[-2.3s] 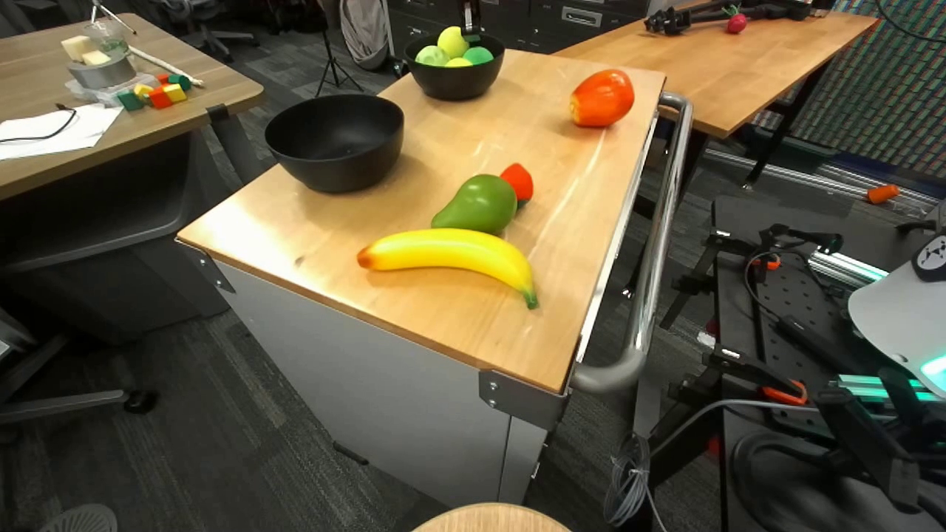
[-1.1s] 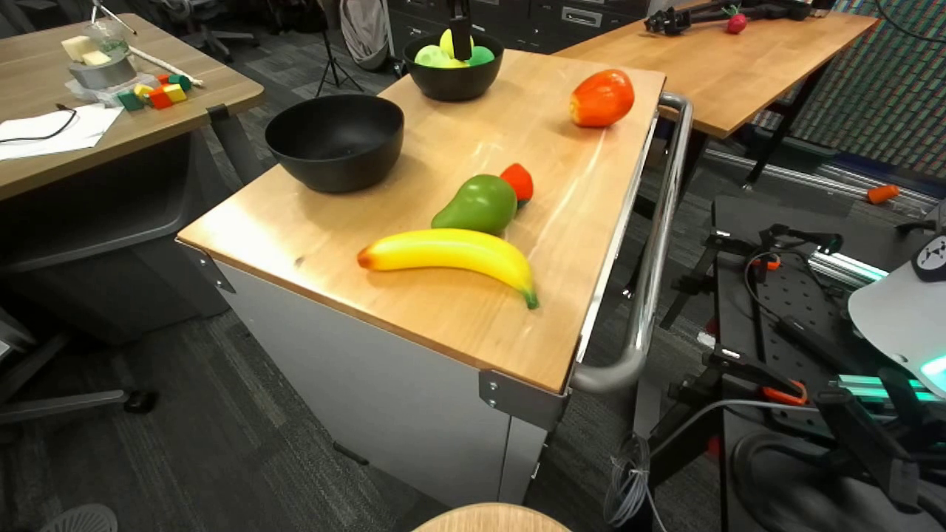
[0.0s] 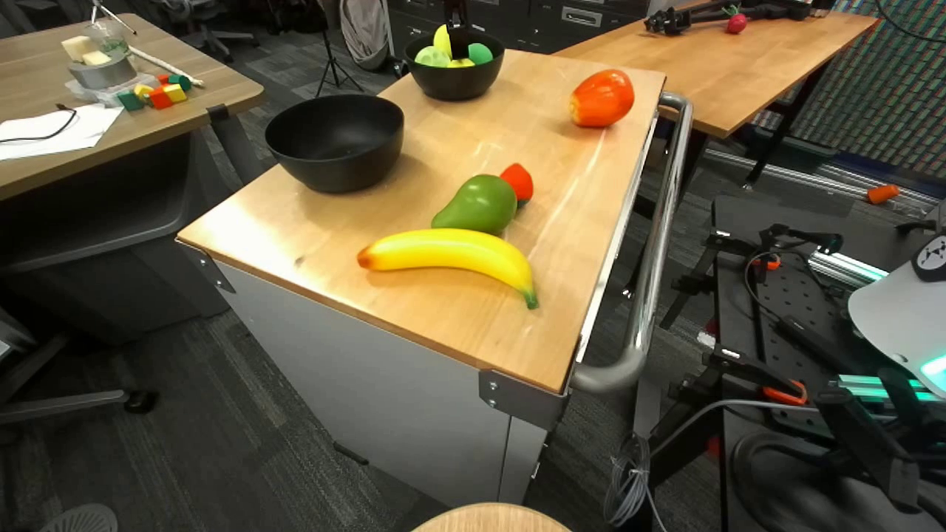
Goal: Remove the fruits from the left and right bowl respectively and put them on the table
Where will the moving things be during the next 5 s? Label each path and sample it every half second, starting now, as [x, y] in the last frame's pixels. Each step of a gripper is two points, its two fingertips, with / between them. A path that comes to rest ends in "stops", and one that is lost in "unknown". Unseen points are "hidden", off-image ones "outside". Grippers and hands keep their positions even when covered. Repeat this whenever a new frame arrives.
round yellow fruit: [449, 41] [451, 40] [453, 41] [457, 36] [465, 16] [473, 14] [483, 84] [486, 114] [488, 139] [476, 141] [466, 142]
gripper: [455, 19]/[461, 62] [452, 19]/[457, 62] [452, 30]/[456, 58] [455, 31]/[458, 57] outside outside/[475, 10] [490, 81]/[489, 98] [494, 115]/[493, 133] [483, 64]/[483, 97] outside/[450, 29] [450, 11]/[443, 45]

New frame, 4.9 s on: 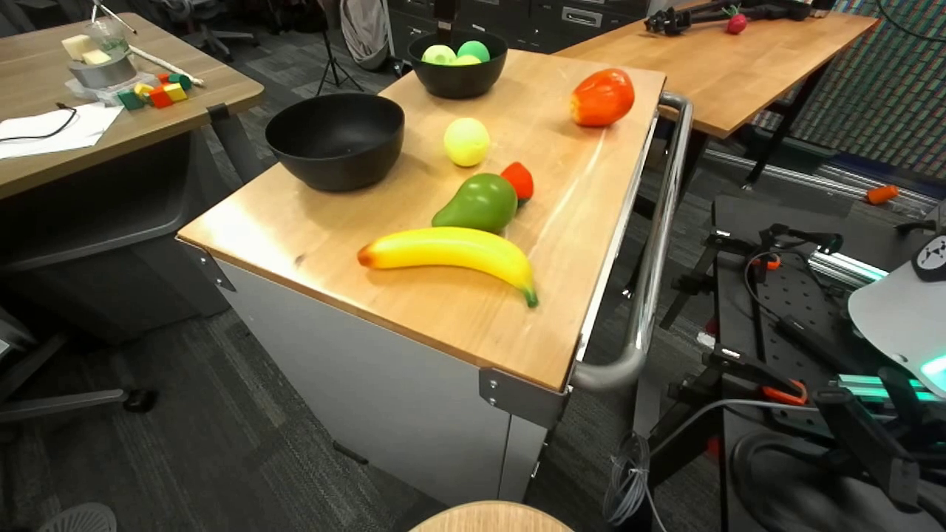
bumpy pale green fruit: [439, 62] [439, 62] [439, 62] [439, 64] [440, 61] [449, 39] [471, 18] [507, 85] [537, 144] [524, 134] [517, 129]
gripper: [452, 10]/[444, 44] [452, 22]/[443, 52] [453, 33]/[443, 61] [450, 67]/[441, 94] [453, 76]/[446, 97] [450, 57]/[444, 71] outside/[477, 6] [528, 90]/[525, 97] [545, 160]/[538, 177] [538, 93]/[518, 132] outside/[499, 22]

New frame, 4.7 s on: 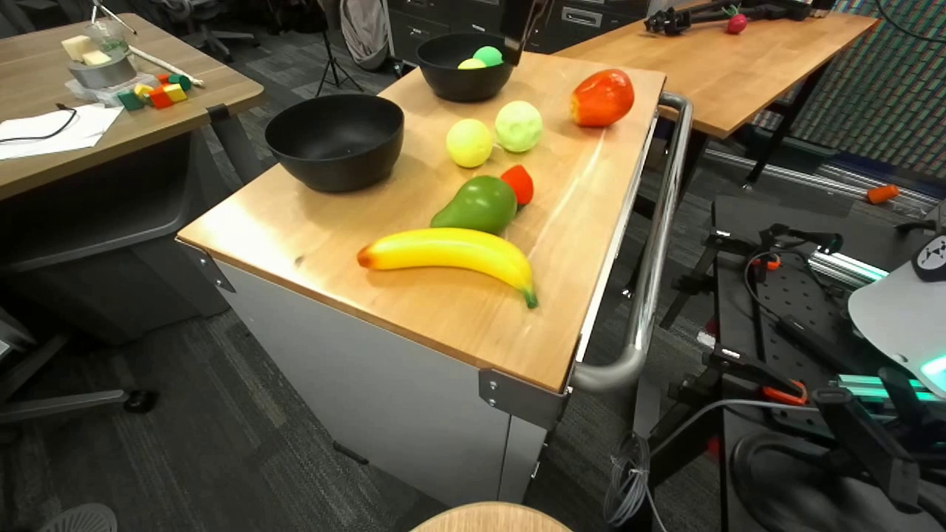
yellow lemon: [471, 71] [471, 71] [471, 71] [471, 70] [476, 69] [486, 68] [491, 65] [493, 61] [503, 70] [513, 80] [516, 85]
gripper: [535, 26]/[511, 64] [510, 11]/[487, 41] [506, 20]/[480, 48] [492, 36]/[459, 56] [495, 64]/[456, 76] [506, 74]/[462, 76] [500, 77]/[474, 77] [496, 58]/[473, 58] outside [516, 78]/[494, 85] [516, 91]/[495, 99]

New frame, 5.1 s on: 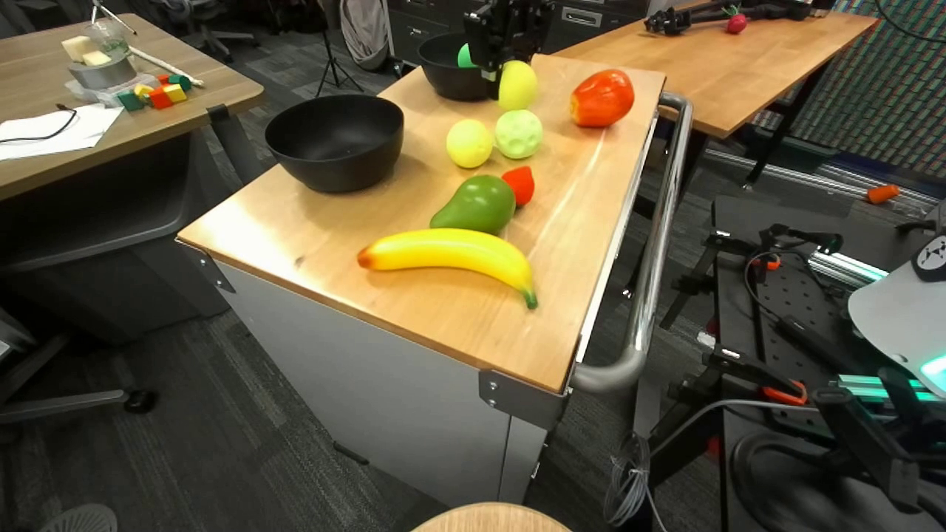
bumpy pale green fruit: [517, 133] [512, 133] [500, 127] [507, 131] [539, 144] stops
yellow lemon: [516, 86] [502, 86] [475, 93] [465, 108] [440, 105] [438, 95] stops
gripper: [515, 91]/[494, 99] [499, 90]/[480, 100] [472, 95]/[454, 108] [466, 102]/[443, 121] [464, 80]/[437, 109] [472, 0]/[444, 32] outside/[458, 30] [511, 9]/[471, 28] [487, 47]/[443, 56] [482, 52]/[438, 61] [489, 63]/[445, 73]

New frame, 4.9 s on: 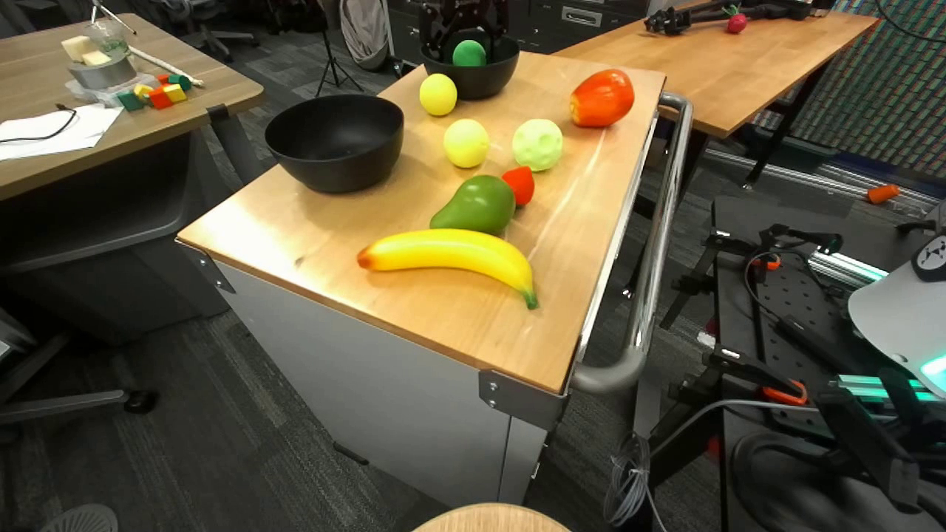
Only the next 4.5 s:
bumpy pale green fruit: [538, 145] [538, 145] [538, 145] [538, 145] [538, 145] [538, 145] [538, 145] [539, 146] [555, 148] [571, 148]
green lime: [469, 56] [470, 56] [469, 56] [474, 57] [475, 59] [472, 16] [491, 11] [537, 68] [588, 121] [609, 127]
gripper: [488, 62]/[444, 72] [490, 71]/[453, 83] [491, 67]/[456, 80] [492, 51]/[451, 67] [487, 58]/[461, 68] [481, 19]/[457, 31] outside [540, 62]/[518, 80] [590, 121]/[572, 138] [625, 16]/[597, 48]

